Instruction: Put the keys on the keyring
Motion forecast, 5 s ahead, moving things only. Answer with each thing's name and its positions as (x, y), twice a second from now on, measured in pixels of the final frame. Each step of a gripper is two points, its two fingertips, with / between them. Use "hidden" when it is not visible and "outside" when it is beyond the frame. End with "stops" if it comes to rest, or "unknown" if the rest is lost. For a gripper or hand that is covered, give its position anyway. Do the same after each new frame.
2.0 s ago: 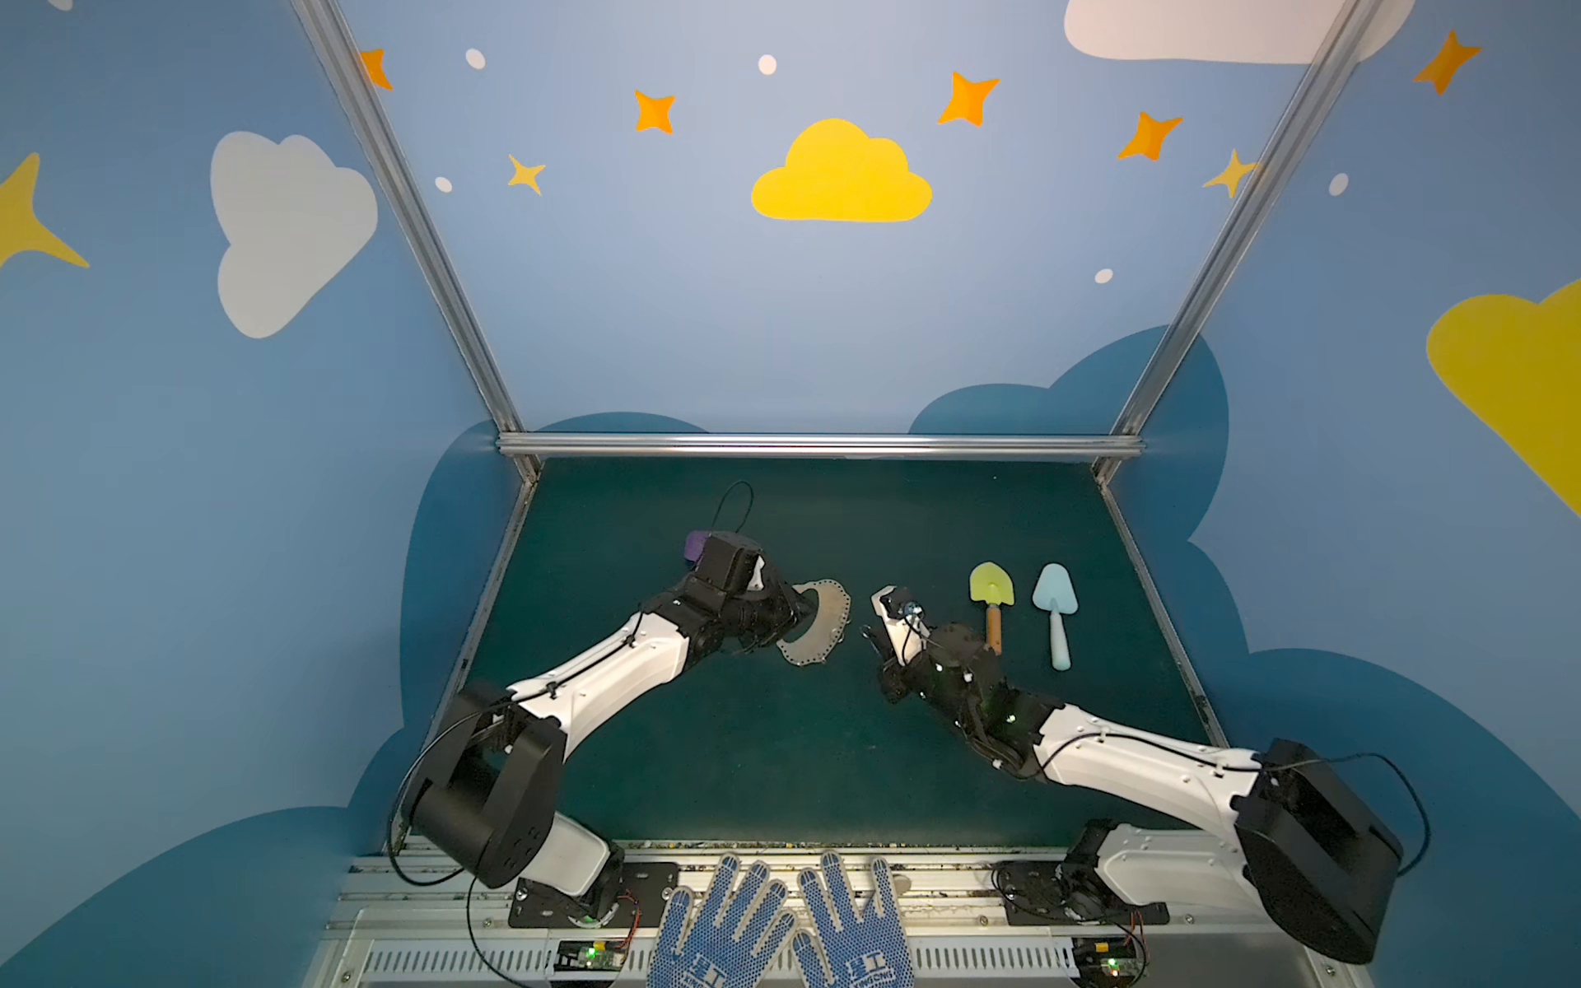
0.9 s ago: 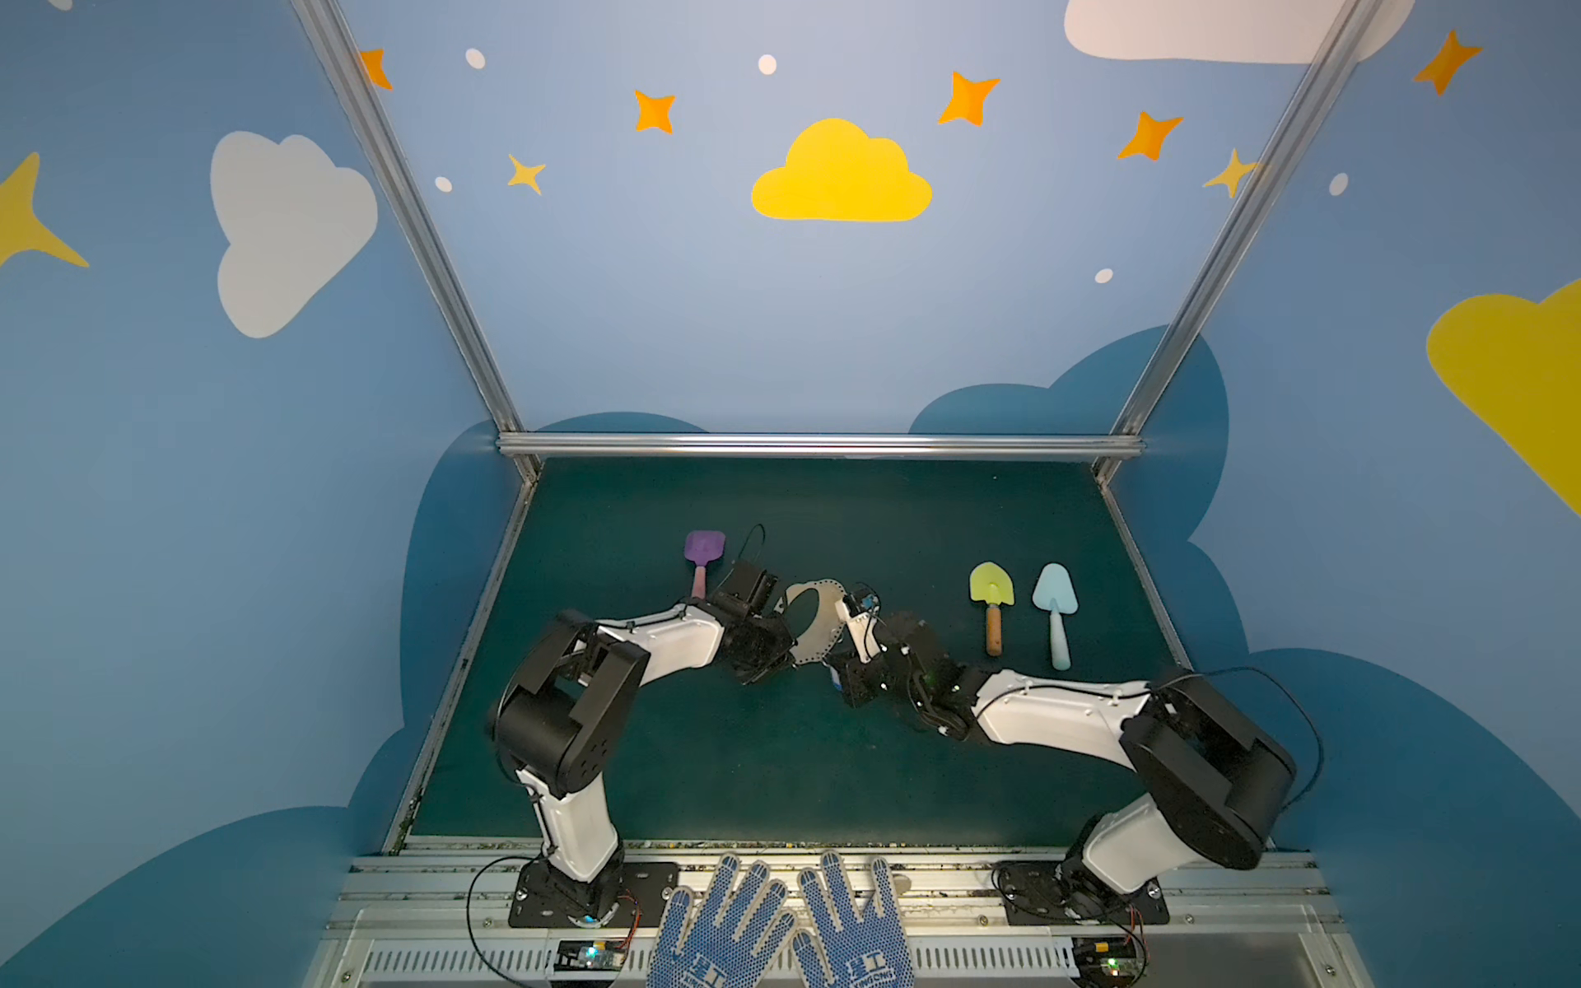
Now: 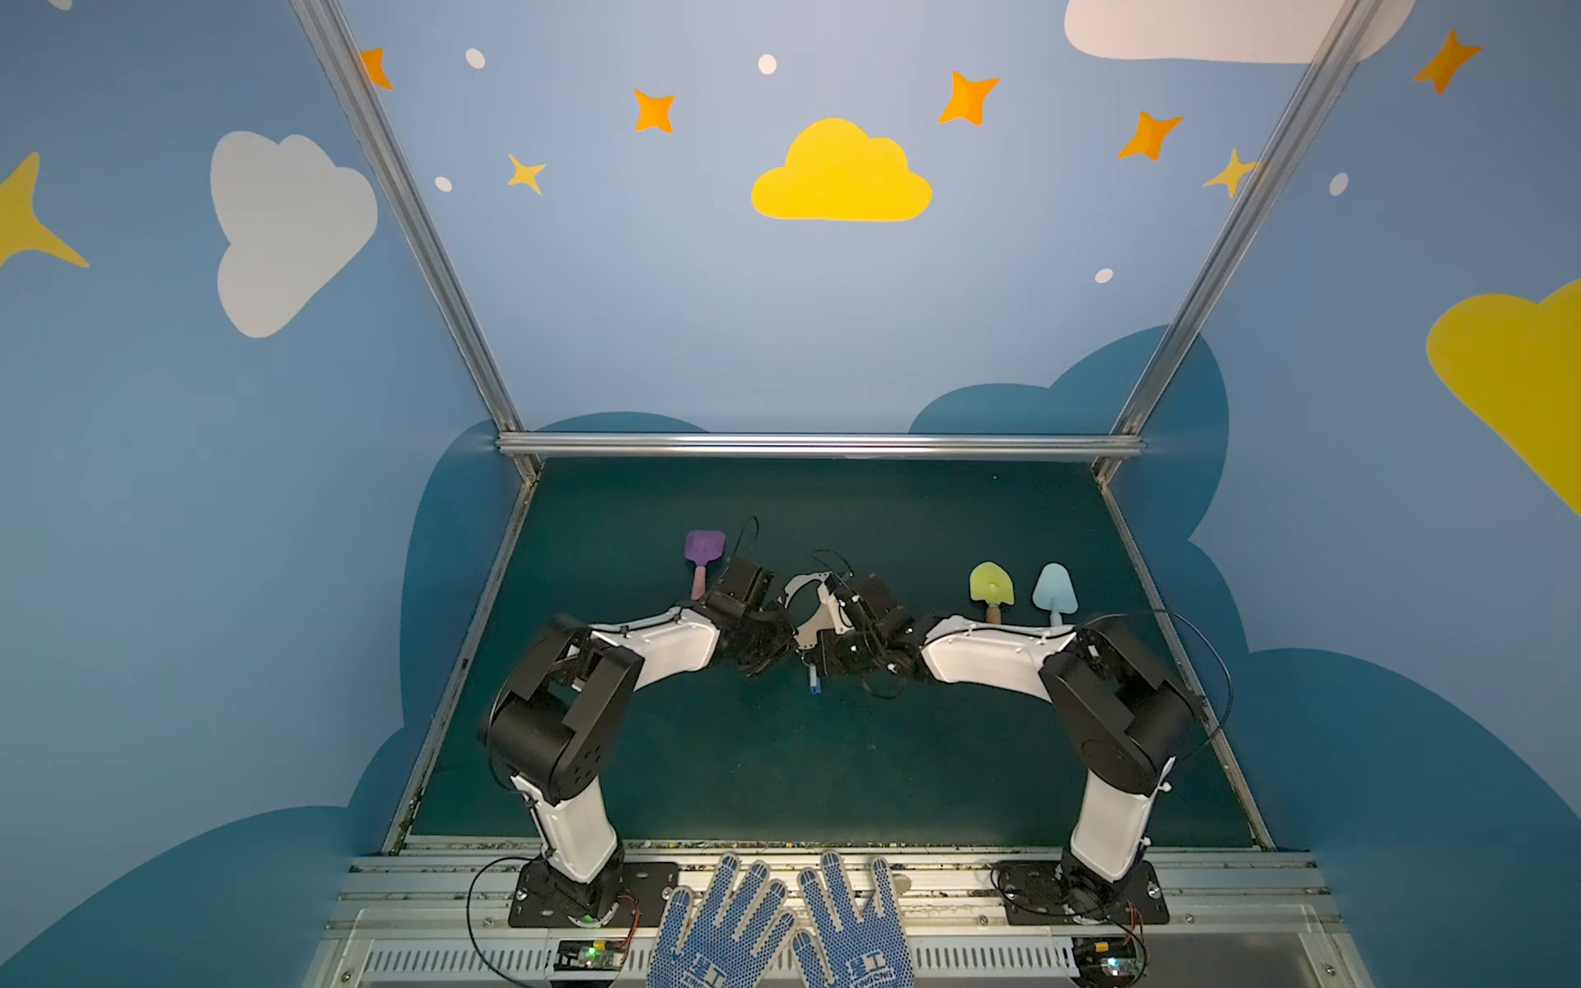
left gripper: (798, 642)/(790, 652) (798, 642)/(790, 652) (803, 642)/(795, 652) (804, 642)/(797, 652) (805, 642)/(798, 652) (807, 642)/(799, 652) (810, 642)/(803, 652) (813, 642)/(805, 652) (823, 645)/(815, 655) stops
right gripper: (810, 650)/(810, 657) (810, 650)/(810, 657) (813, 650)/(813, 657) (819, 650)/(819, 657) (824, 650)/(824, 657) (824, 651)/(824, 659) (820, 655)/(820, 662) (820, 655)/(820, 662) (833, 650)/(833, 657) stops

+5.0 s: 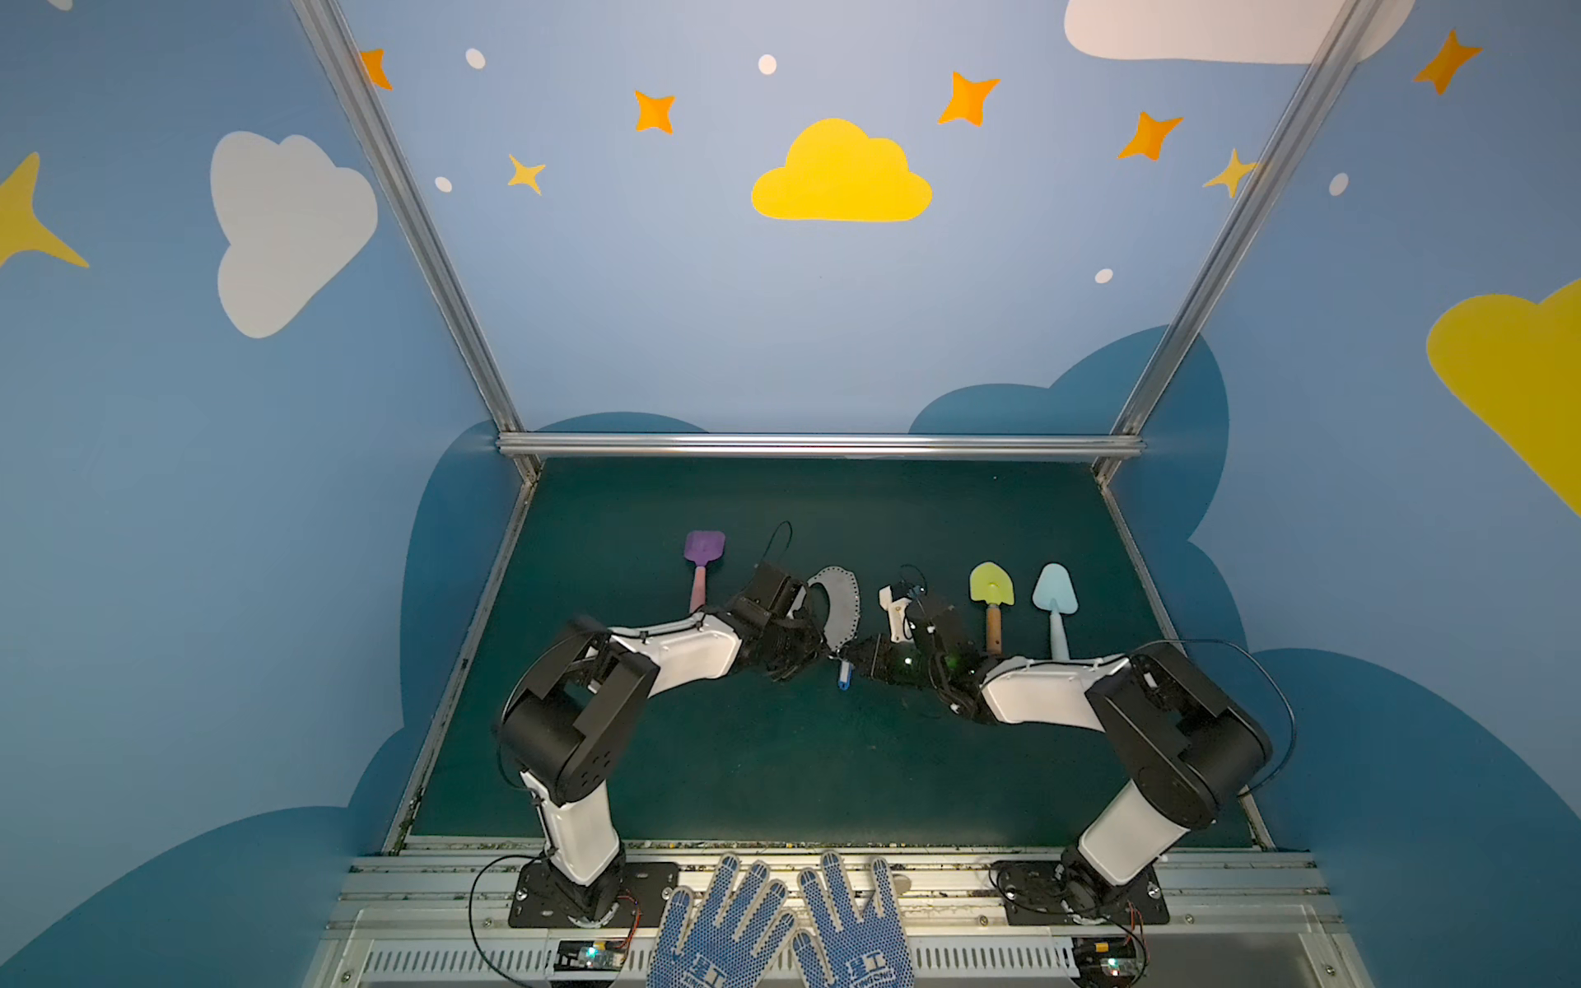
grey metal keyring plate: (833, 608) (835, 603) (825, 608) (822, 617) (829, 631) stops
key with blue tag: (845, 669) (852, 657) (847, 632) (848, 627) (849, 619) stops
left gripper: (827, 645)/(823, 655) (833, 635)/(827, 645) (827, 620)/(825, 630) (813, 605)/(811, 612) (827, 596)/(826, 603) (840, 588)/(840, 595) stops
right gripper: (842, 645)/(842, 652) (847, 635)/(847, 642) (845, 610)/(845, 617) (843, 605)/(843, 612) (847, 596)/(845, 603) stops

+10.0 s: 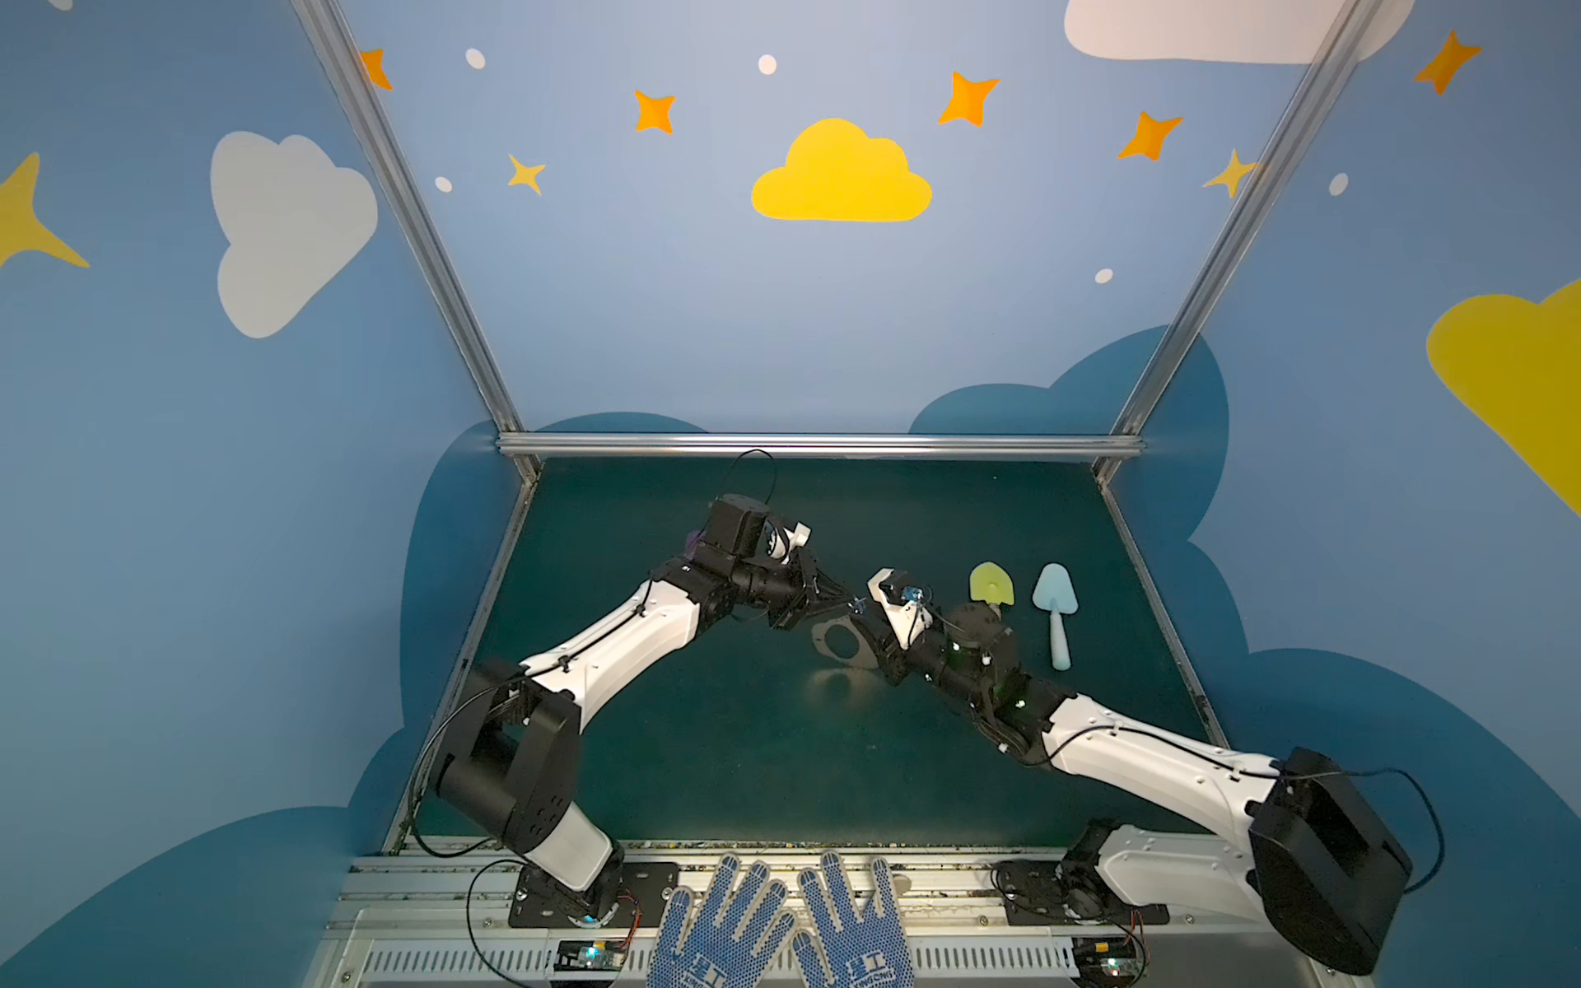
grey metal keyring plate: (850, 642) (847, 617) (846, 632) (849, 620) (847, 634) (844, 722) stops
key with blue tag: (857, 603) (860, 588) (862, 590) (862, 588) (856, 633) (831, 804) stops
left gripper: (852, 595)/(850, 603) (855, 580)/(855, 588) (857, 580)/(857, 588) (858, 581)/(858, 588) (857, 583)/(857, 590) (838, 594)/(837, 602) (812, 655)/(808, 662) (824, 712)/(812, 719) (836, 695)/(820, 703) (839, 703)/(823, 709) (843, 743)/(825, 745)
right gripper: (862, 600)/(850, 615) (865, 583)/(855, 595) (865, 584)/(855, 599) (866, 580)/(858, 595) (871, 584)/(861, 599) (875, 608)/(865, 622) (880, 663)/(868, 674) (881, 722)/(871, 735) (875, 740)/(865, 752) (883, 742)/(874, 755) (916, 716)/(909, 731)

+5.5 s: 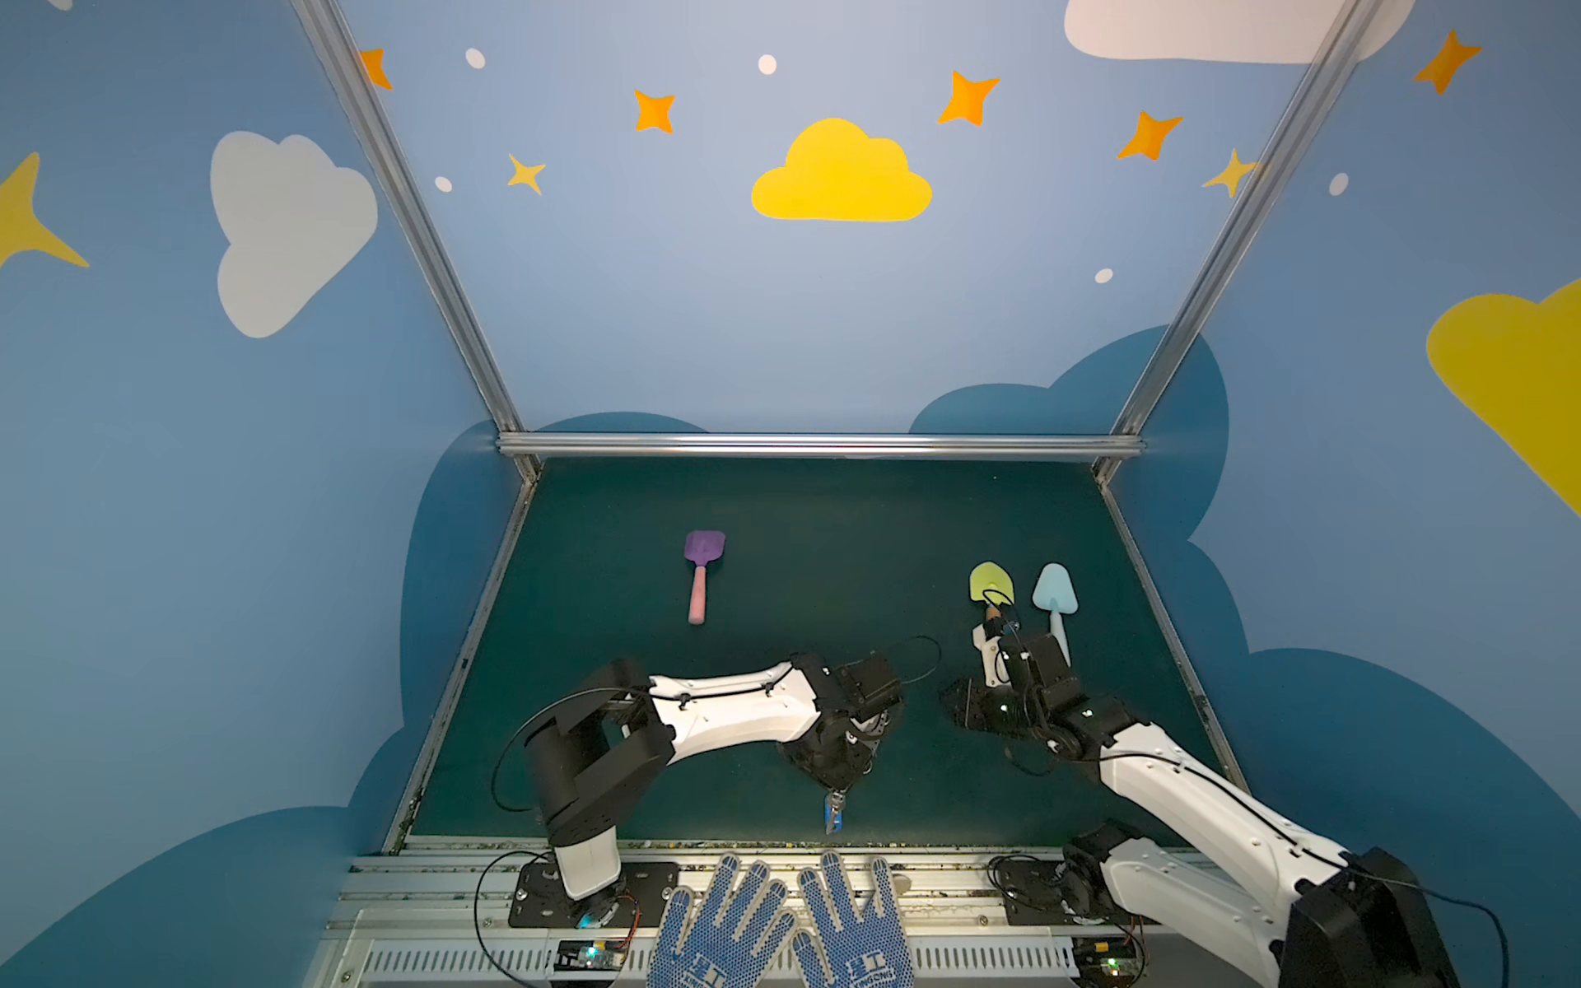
grey metal keyring plate: (842, 726) (842, 727) (842, 729) (840, 736) (834, 726) (829, 691) (828, 643) (848, 677) (850, 678) (840, 681) (826, 677)
key with blue tag: (835, 808) (835, 808) (835, 810) (840, 813) (843, 788) (846, 739) (852, 677) (856, 657) (861, 663) (854, 663) (849, 655)
left gripper: (847, 783)/(827, 781) (847, 786)/(827, 783) (845, 795)/(827, 790) (840, 798)/(830, 795) (841, 771)/(833, 769) (845, 721)/(838, 721) (854, 660)/(846, 662) (855, 644)/(847, 649) stops
right gripper: (949, 689)/(944, 706) (954, 694)/(946, 711) (954, 694)/(946, 711) (958, 697)/(951, 714) (956, 694)/(951, 710) (929, 679)/(923, 693) (887, 653)/(880, 668) (882, 636)/(873, 652) (874, 637)/(868, 650) stops

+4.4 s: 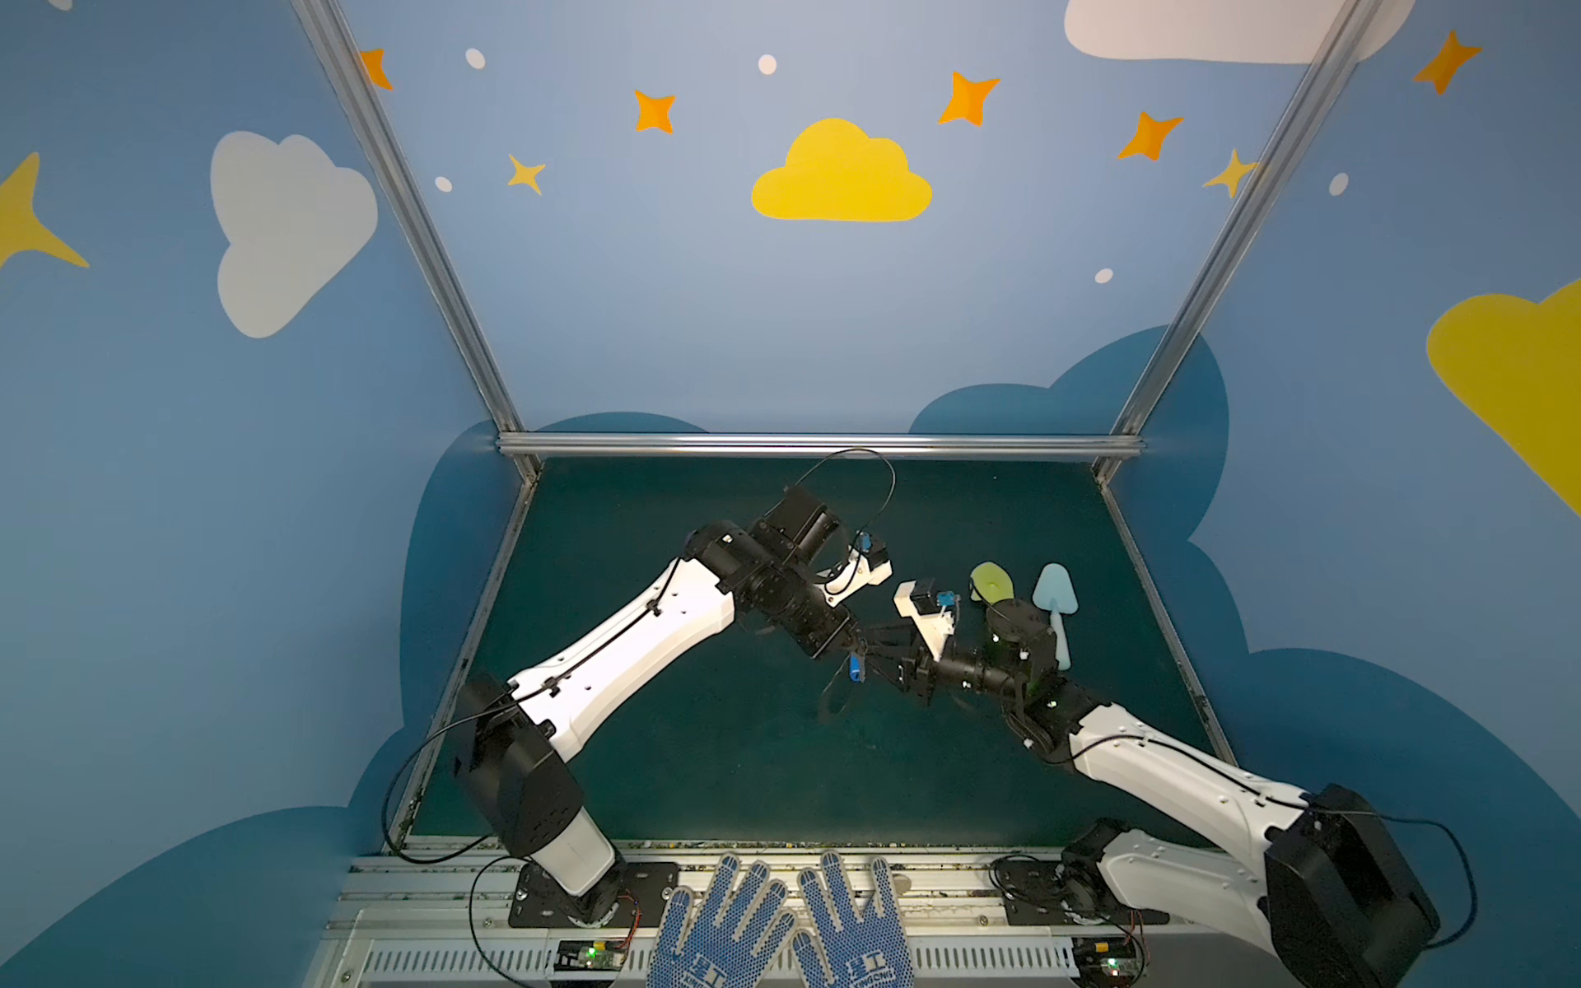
grey metal keyring plate: (845, 682) (825, 679) (828, 675) (831, 676) (833, 678) (833, 679) (828, 665) (825, 655) (825, 666) stops
right gripper: (867, 635)/(862, 652) (867, 640)/(862, 655) (864, 638)/(861, 652) (863, 639)/(858, 650) (863, 640)/(858, 650) (865, 640)/(859, 650) (860, 635)/(855, 647) (853, 635)/(848, 647) (836, 642)/(831, 652) (839, 642)/(835, 652) (854, 645)/(849, 657)

